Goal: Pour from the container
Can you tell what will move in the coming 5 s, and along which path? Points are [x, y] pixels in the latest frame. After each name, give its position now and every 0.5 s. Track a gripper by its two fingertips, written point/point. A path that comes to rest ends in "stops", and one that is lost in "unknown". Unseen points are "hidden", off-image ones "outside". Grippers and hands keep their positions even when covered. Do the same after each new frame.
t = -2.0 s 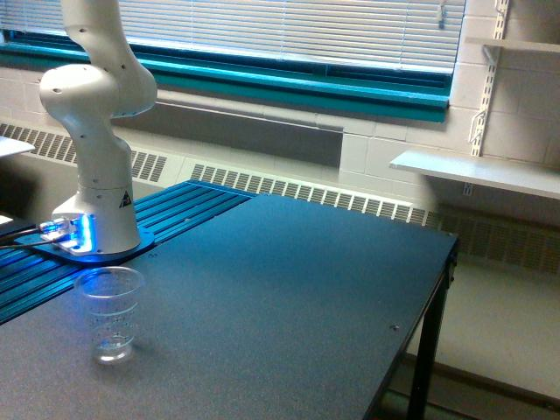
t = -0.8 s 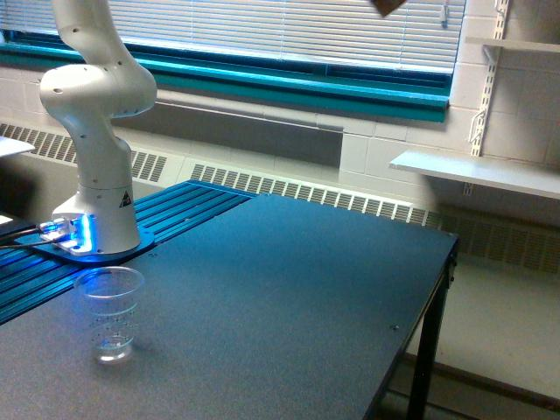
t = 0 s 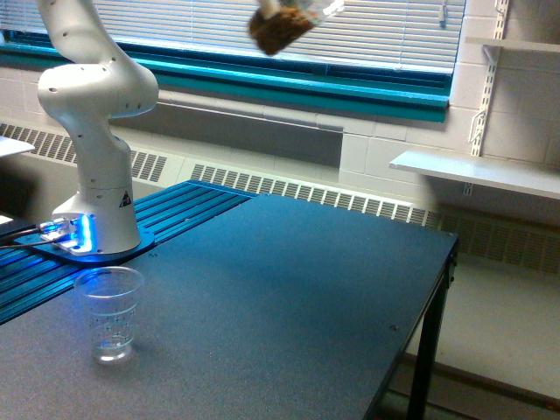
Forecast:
clear plastic cup: [293, 17] [219, 38] [182, 74] [146, 111] [113, 145] [102, 171] [90, 195] [94, 211] [100, 218] [101, 223] [103, 228]
brown almonds: [280, 29] [206, 50] [173, 86] [139, 122] [109, 155] [97, 178] [85, 199] [89, 211] [95, 219] [96, 226] [99, 233]
white robot gripper: [270, 16]/[290, 11] [186, 36]/[220, 31] [149, 79]/[189, 74] [113, 122]/[159, 117] [79, 161]/[132, 156] [68, 178]/[122, 173] [57, 197]/[111, 193] [61, 209]/[115, 206] [67, 214]/[120, 210] [69, 219]/[121, 214] [70, 223]/[122, 218]

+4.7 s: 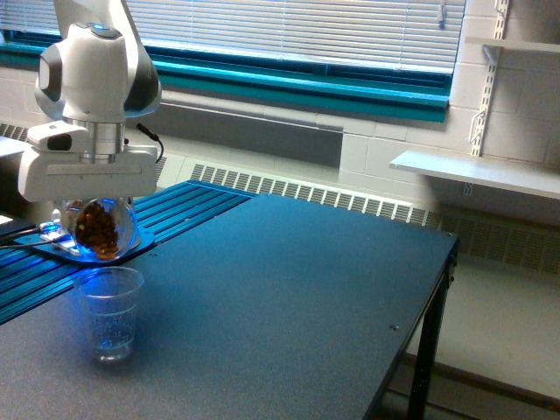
clear plastic cup: [101, 226] [104, 230] [105, 233] [107, 237] [107, 237] [103, 239] [99, 240] [95, 242] [98, 242] stops
brown almonds: [96, 229] [100, 235] [104, 245] [107, 261] [108, 270] [104, 272] [100, 276] [96, 279] [100, 291] [105, 303] [107, 313]
white robot gripper: [69, 220]/[121, 215] [71, 225]/[122, 219] [73, 230]/[123, 223] [74, 234]/[123, 228] [74, 234]/[123, 228] [71, 235]/[120, 229] [66, 237]/[115, 230] [61, 239]/[110, 232] [63, 239]/[112, 232] stops

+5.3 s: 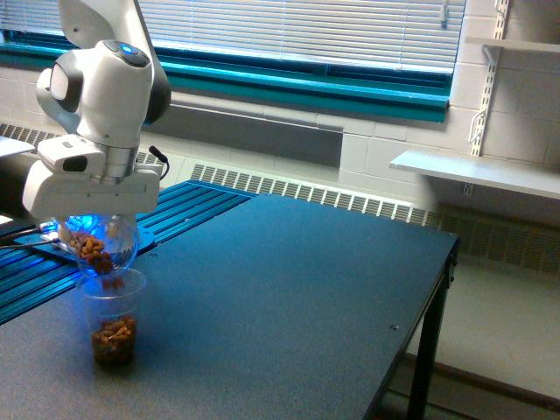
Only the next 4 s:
clear plastic cup: [100, 243] [98, 244] [96, 245] [98, 245] [97, 245] [88, 247] [88, 246] [92, 244] [101, 234]
brown almonds: [108, 318] [109, 325] [110, 329] [111, 332] [112, 333] [112, 335] stops
white robot gripper: [65, 241]/[113, 234] [63, 242]/[111, 235] [61, 243]/[109, 236] [64, 243]/[112, 237] [63, 243]/[109, 237] [54, 245]/[101, 239] [55, 243]/[102, 238] [59, 241]/[106, 236] [69, 232]/[114, 227]

